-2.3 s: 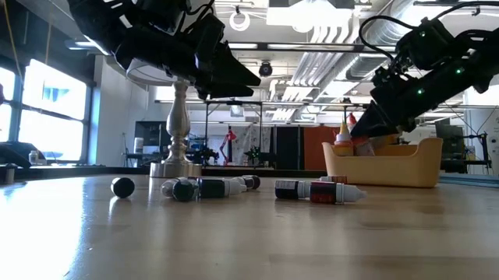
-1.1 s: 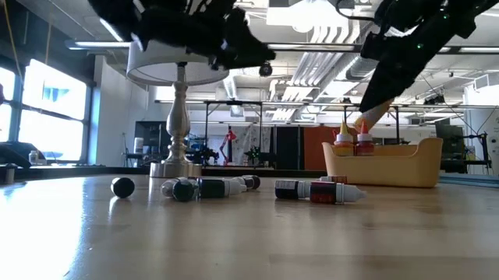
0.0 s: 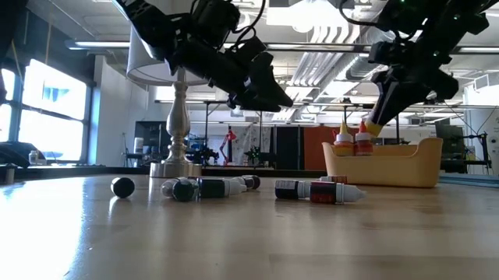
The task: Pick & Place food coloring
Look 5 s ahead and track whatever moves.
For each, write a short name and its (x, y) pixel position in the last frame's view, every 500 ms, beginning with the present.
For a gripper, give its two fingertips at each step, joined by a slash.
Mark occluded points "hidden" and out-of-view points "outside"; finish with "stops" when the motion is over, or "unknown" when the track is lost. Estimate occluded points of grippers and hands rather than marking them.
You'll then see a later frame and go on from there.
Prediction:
large orange food coloring bottle: (382, 117) (384, 114) (384, 144) (386, 154) (388, 153) hidden hidden hidden hidden (382, 138) (384, 128)
robot's left gripper: (280, 109)/(291, 104) (281, 110)/(292, 104) (281, 112)/(291, 107) (282, 111)/(292, 105) (282, 111)/(291, 107) (281, 114)/(290, 109) (279, 117)/(288, 113) (279, 117)/(288, 113) (280, 115)/(289, 111) (288, 93)/(297, 90) (286, 98)/(296, 95)
robot's right gripper: (379, 123)/(373, 121) (377, 124)/(373, 121) (391, 156)/(383, 154) (406, 170)/(401, 168) (405, 168)/(404, 168) (393, 166)/(388, 163) (391, 165)/(391, 164) (390, 163)/(388, 160) (396, 168)/(388, 165) (396, 154)/(392, 152) (394, 149)/(392, 148)

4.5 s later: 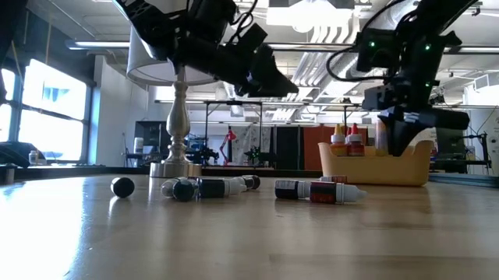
large orange food coloring bottle: (382, 138) (384, 128) (382, 137) (370, 133) (364, 135) (367, 141) hidden hidden hidden hidden hidden
robot's left gripper: (288, 93)/(297, 90) (286, 98)/(296, 95) (300, 75)/(306, 66) (286, 74)/(299, 66) (308, 104)/(323, 100) (318, 110)/(334, 107) (318, 123)/(334, 122) (299, 121)/(312, 124) (249, 56)/(255, 54) (205, 65)/(208, 59) (183, 69)/(188, 62)
robot's right gripper: (396, 154)/(392, 152) (394, 149)/(392, 148) (396, 152)/(395, 151) (382, 148)/(382, 148) (378, 150)/(378, 150) (379, 156)/(379, 156) (379, 156)/(379, 156) (370, 140)/(370, 140) (359, 128)/(359, 128) (343, 123)/(343, 123) (330, 114)/(330, 114)

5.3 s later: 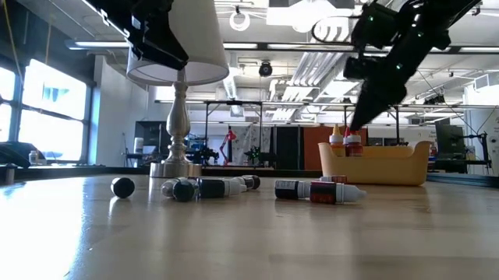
large orange food coloring bottle: hidden hidden hidden hidden (347, 93) (326, 55) (320, 42) (300, 16) (285, 8) stops
robot's left gripper: (183, 67)/(188, 60) (191, 57)/(197, 47) (192, 55)/(199, 47) (191, 56)/(198, 47) (195, 59)/(202, 50) (229, 76)/(236, 73) (260, 29)/(266, 20) outside outside outside outside
robot's right gripper: (351, 131)/(351, 131) (378, 161)/(376, 158) (378, 188)/(374, 185) (374, 156)/(373, 156) (345, 93)/(344, 96) (324, 60)/(321, 64) (319, 52)/(317, 56) (292, 21)/(289, 27) (280, 8)/(277, 13) stops

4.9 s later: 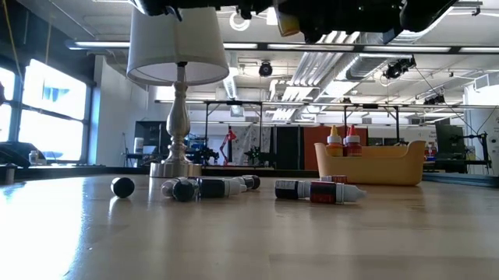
large orange food coloring bottle: (285, 7) (284, 10) (286, 22) (295, 48) (316, 82) (340, 119) (346, 140) (344, 145) (345, 150) stops
robot's left gripper: outside outside (292, 5)/outside (302, 31)/(308, 27) (342, 78)/(350, 75) (362, 116)/(370, 115) (350, 132)/(360, 131) (346, 135)/(357, 135) (346, 136)/(357, 136) (345, 131)/(362, 131) (318, 77)/(332, 76)
robot's right gripper: (280, 8)/(277, 13) (278, 14)/(277, 18) (280, 33)/(278, 38) (324, 106)/(326, 107) (365, 60)/(369, 60) (387, 57)/(393, 58) (386, 58)/(391, 59) stops

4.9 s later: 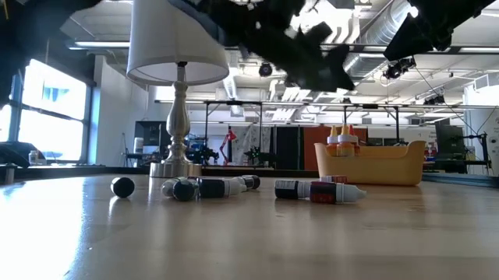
robot's left gripper: (334, 88)/(350, 87) (245, 57)/(252, 56) (199, 92)/(201, 94) (205, 111)/(206, 113) (218, 101)/(218, 101) (223, 95)/(225, 94) (224, 95)/(226, 94) (224, 97)/(226, 95) (224, 98)/(225, 94) (224, 98)/(226, 93) (192, 123)/(187, 116)
robot's right gripper: (384, 56)/(387, 59) (359, 53)/(361, 56) (331, 63)/(332, 67) (329, 76)/(330, 79) stops

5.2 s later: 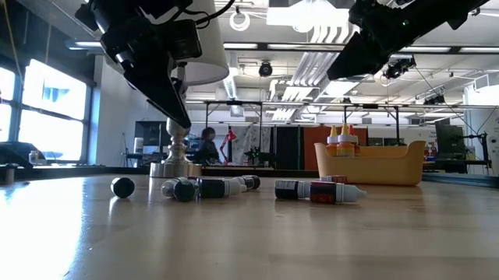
small dark food coloring bottle: (224, 184) (224, 184) (224, 184) (222, 184) (262, 164) (312, 138) (361, 112) hidden hidden hidden hidden
robot's left gripper: (187, 127)/(181, 120) (203, 155)/(198, 148) (201, 186)/(195, 184) (211, 185)/(206, 185) (218, 179)/(216, 179) (299, 95)/(300, 94) (361, 109)/(364, 109) (359, 122)/(367, 124) (332, 90)/(339, 91) (237, 44)/(240, 43) (219, 74)/(221, 73)
robot's right gripper: (328, 73)/(328, 76) (321, 61)/(322, 64) (320, 60)/(322, 65) (321, 60)/(322, 65) (353, 63)/(354, 69) (400, 60)/(400, 70) (419, 65)/(421, 75) (418, 62)/(419, 72) (407, 64)/(409, 72) (364, 47)/(360, 58) (332, 93)/(327, 100)

